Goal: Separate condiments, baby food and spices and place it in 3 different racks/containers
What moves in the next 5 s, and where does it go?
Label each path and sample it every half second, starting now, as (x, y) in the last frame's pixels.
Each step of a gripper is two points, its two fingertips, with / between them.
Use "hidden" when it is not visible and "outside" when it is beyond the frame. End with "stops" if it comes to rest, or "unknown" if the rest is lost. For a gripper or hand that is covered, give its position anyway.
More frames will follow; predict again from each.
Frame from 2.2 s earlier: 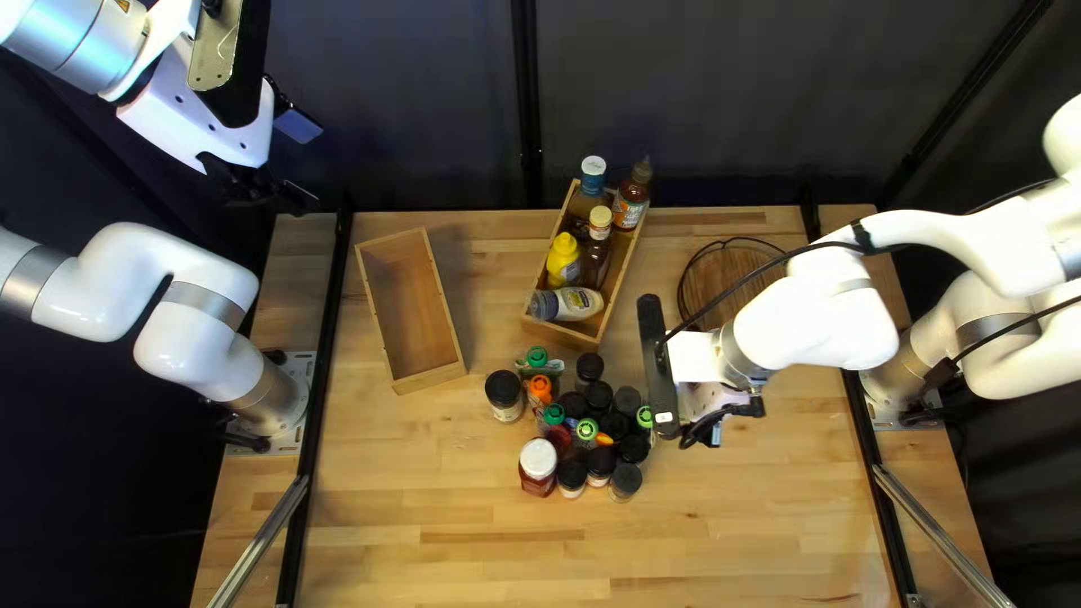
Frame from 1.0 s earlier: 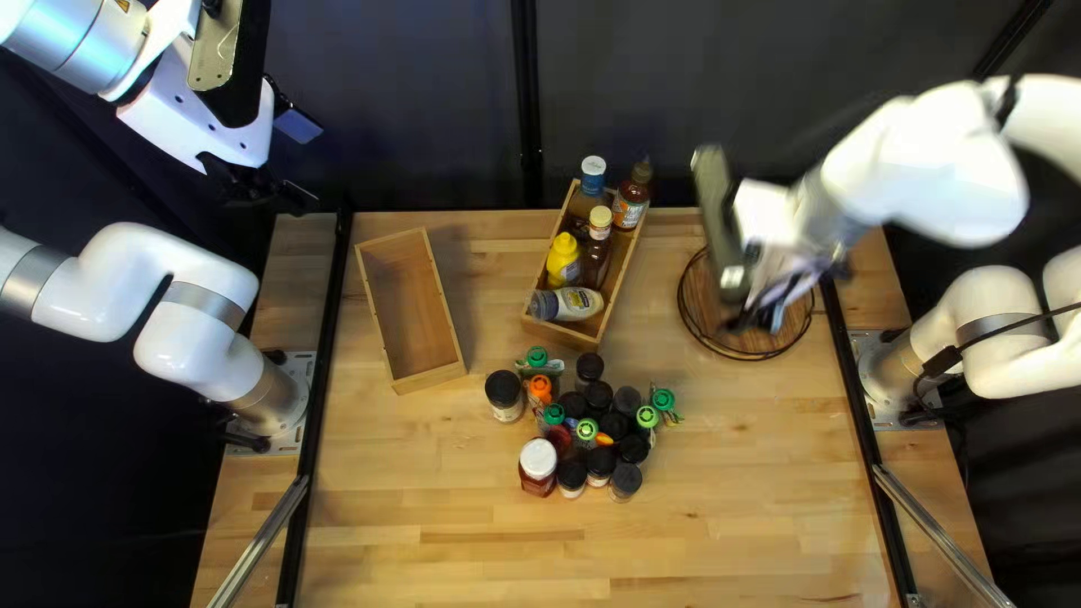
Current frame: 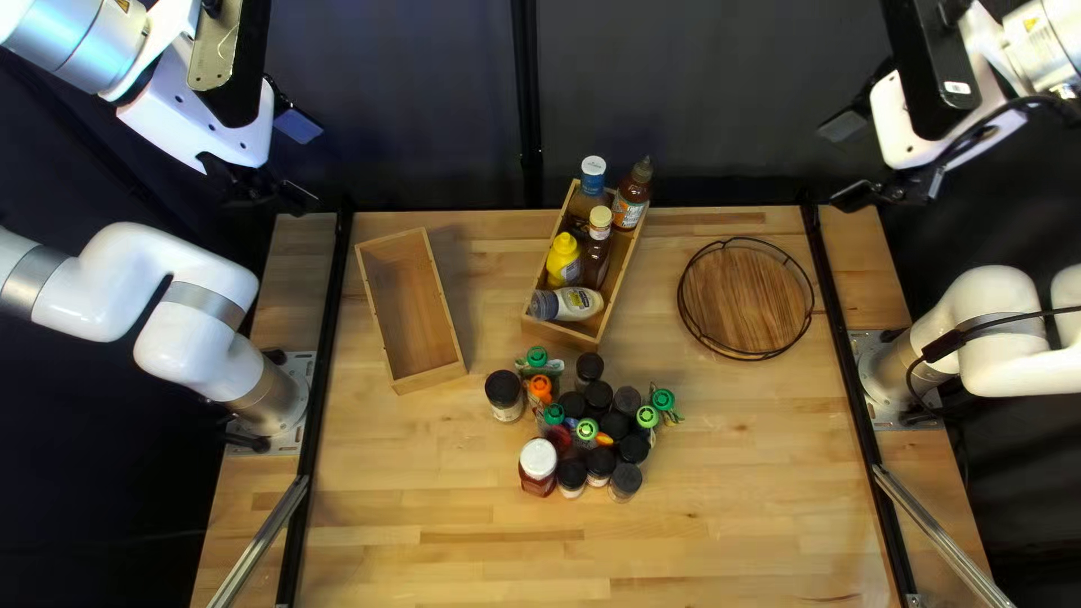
ketchup bottle with white cap: (537, 468) (537, 468) (537, 468) (537, 468) (537, 468) hidden (537, 468) hidden hidden (545, 441) (562, 381)
left gripper: (311, 204)/(316, 135) (312, 206)/(317, 137) (348, 243)/(355, 173) (384, 286)/(395, 215) (436, 436)/(440, 364) (480, 551)/(464, 477) (537, 529)/(502, 464) (567, 508)/(525, 453) (565, 501)/(530, 454) (571, 467)/(538, 427) (585, 401)/(553, 365)

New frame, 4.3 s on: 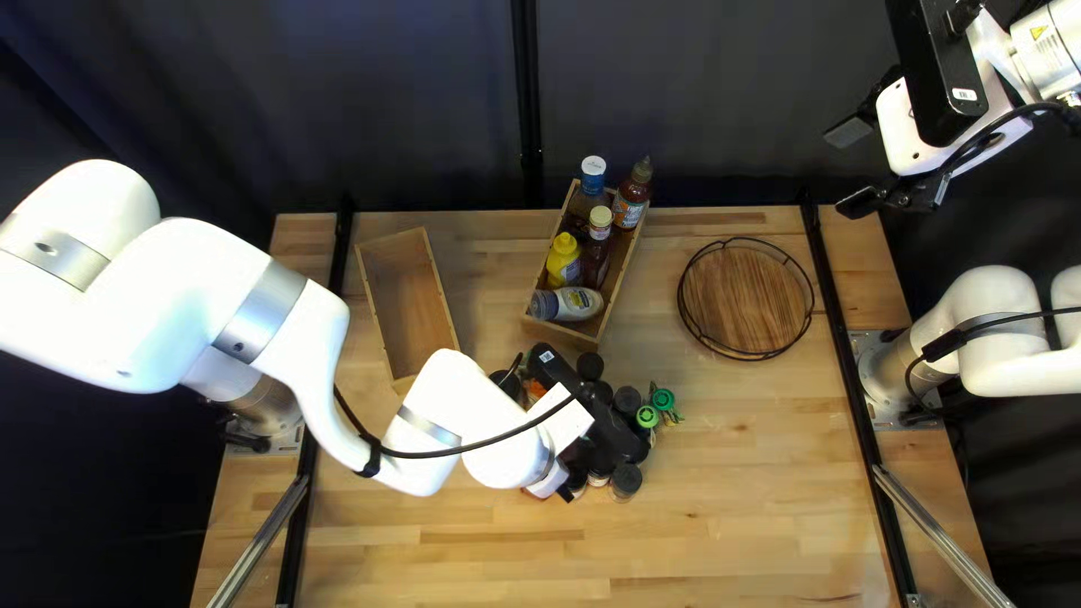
ketchup bottle with white cap: (537, 468) (555, 407) (572, 347) (587, 298) (591, 291) (591, 288) (588, 286) (584, 284) (586, 286) stops
left gripper: (564, 497)/(532, 454) (579, 430)/(547, 392) (593, 364)/(561, 330) (605, 310)/(573, 279) (607, 304)/(578, 270) (606, 301)/(578, 266) (602, 298)/(576, 263) (598, 295)/(574, 261) (602, 300)/(573, 256) (596, 324)/(570, 265) (524, 410)/(542, 348)

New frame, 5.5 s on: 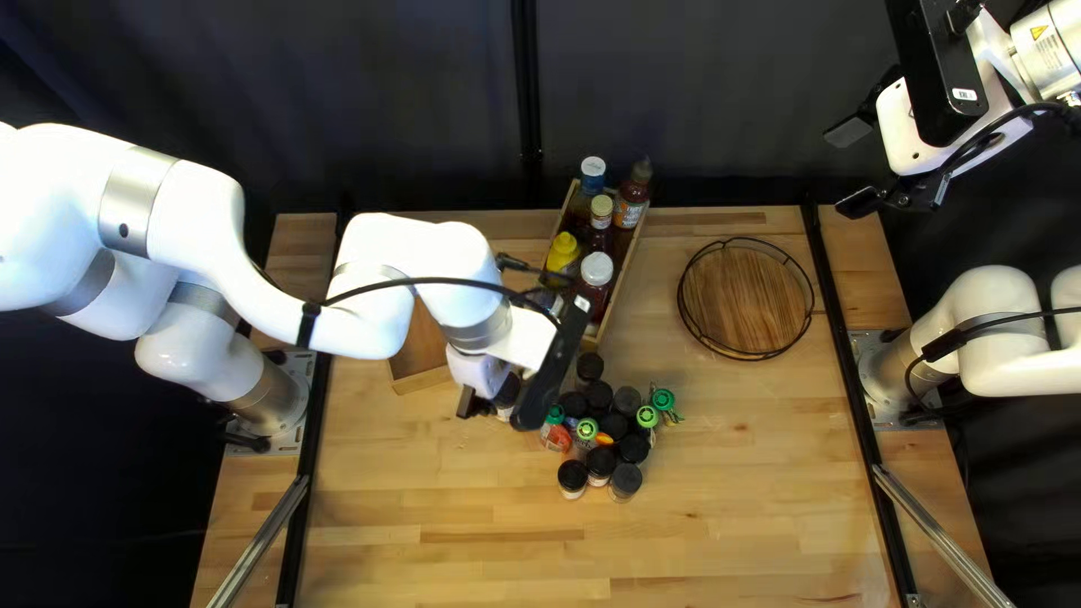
baby food pouch with green cap: hidden (539, 368) (539, 368) (539, 368) (539, 368) (529, 351) (481, 284) (413, 246) (395, 242) (406, 255) (416, 267)
left gripper: (465, 415)/(503, 363) (491, 390)/(524, 336) (487, 375)/(532, 332) (492, 372)/(536, 337) (507, 367)/(524, 354) (499, 347)/(513, 336) (446, 283)/(457, 271) (378, 249)/(384, 236) (365, 248)/(368, 231) (376, 265)/(378, 237) (391, 289)/(393, 247)

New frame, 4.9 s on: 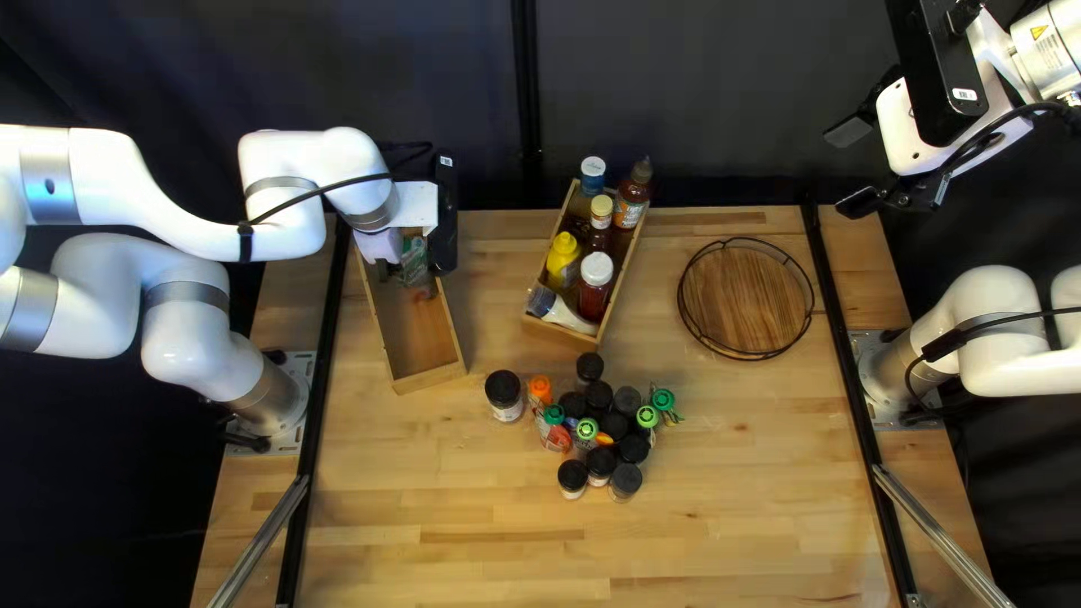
spice jar with black lid: (505, 395) (505, 395) (505, 395) (505, 395) (505, 395) (500, 389) (521, 323) (591, 275) (661, 262) (690, 269) (706, 281)
left gripper: (385, 280)/(387, 241) (420, 336)/(424, 279) (455, 386)/(456, 328) (489, 434)/(487, 375) (496, 432)/(491, 381) (493, 420)/(488, 375) (514, 339)/(504, 296) (584, 281)/(572, 241) (654, 264)/(641, 226) (687, 270)/(674, 233) (709, 283)/(695, 247)

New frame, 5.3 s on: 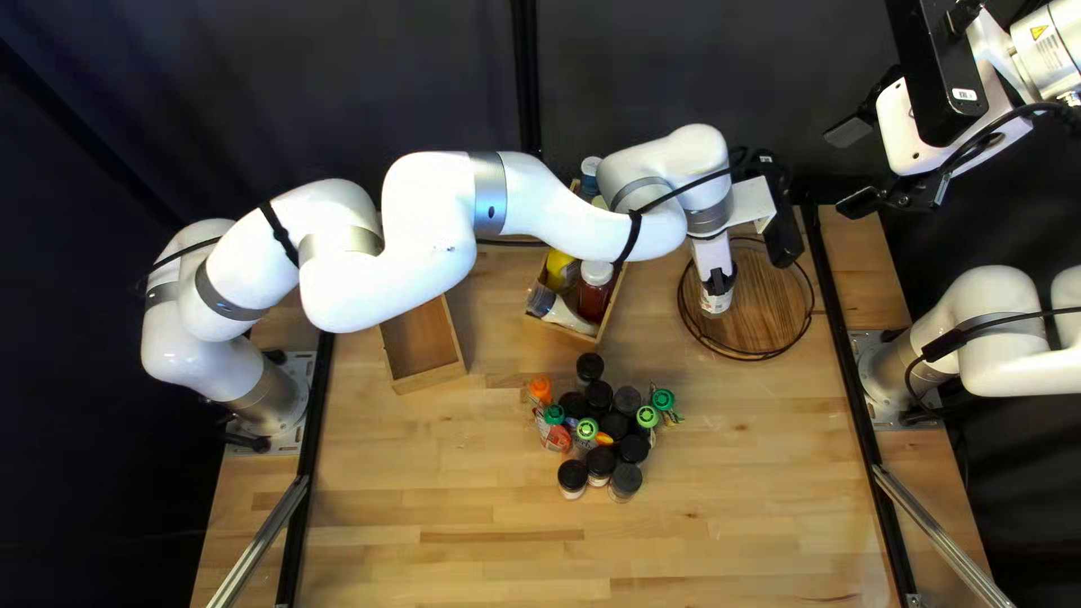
baby food pouch with orange cap: (539, 395) (539, 395) (539, 395) (539, 395) (539, 395) (539, 395) (539, 395) (516, 388) (485, 379) (426, 352) (403, 303)
left gripper: (721, 291)/(708, 255) (716, 305)/(703, 252) (723, 311)/(711, 255) (690, 316)/(684, 258) (615, 343)/(624, 287) (502, 397)/(537, 345) (496, 424)/(528, 370) (477, 417)/(500, 375) (453, 400)/(468, 373) (402, 368)/(410, 351) (373, 314)/(380, 297)

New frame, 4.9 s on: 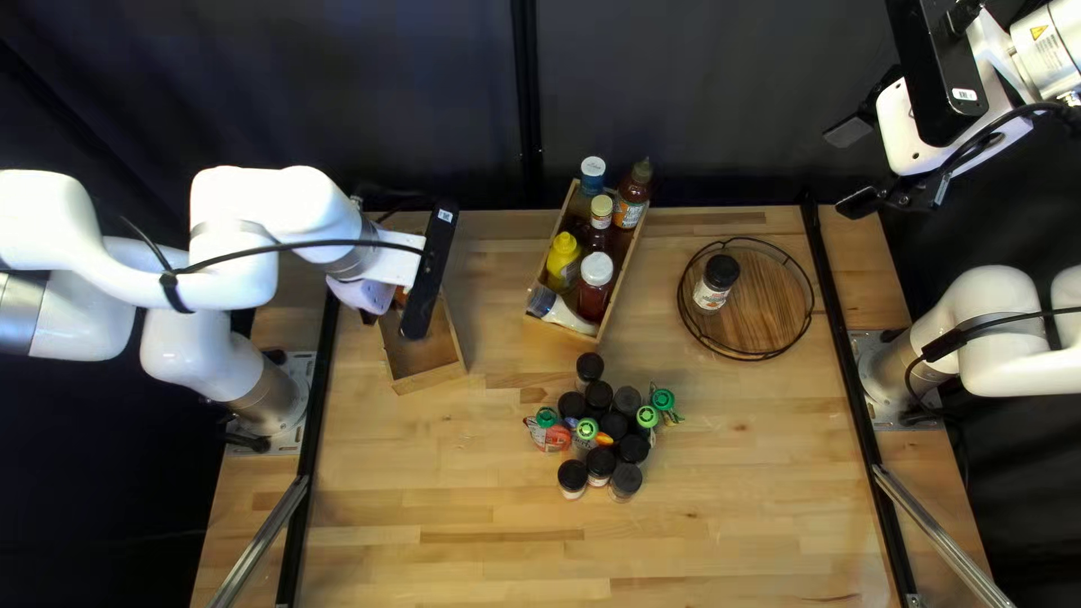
baby food pouch with orange cap: (400, 306) (410, 292) hidden hidden hidden (417, 287) (417, 287) hidden hidden (421, 287) (422, 285)
red baby food pouch with green cap: (549, 431) (549, 431) (549, 431) (550, 431) (552, 431) (554, 431) (525, 417) (466, 380) (430, 343) (403, 325) (392, 306)
left gripper: (372, 317)/(378, 301) (384, 311)/(393, 287) (405, 341)/(417, 298) (434, 374)/(446, 320) (482, 412)/(490, 373) (530, 450)/(534, 426) (508, 436)/(510, 418) (456, 393)/(453, 376) (440, 346)/(429, 332) (423, 316)/(410, 308) (407, 292)/(389, 289)

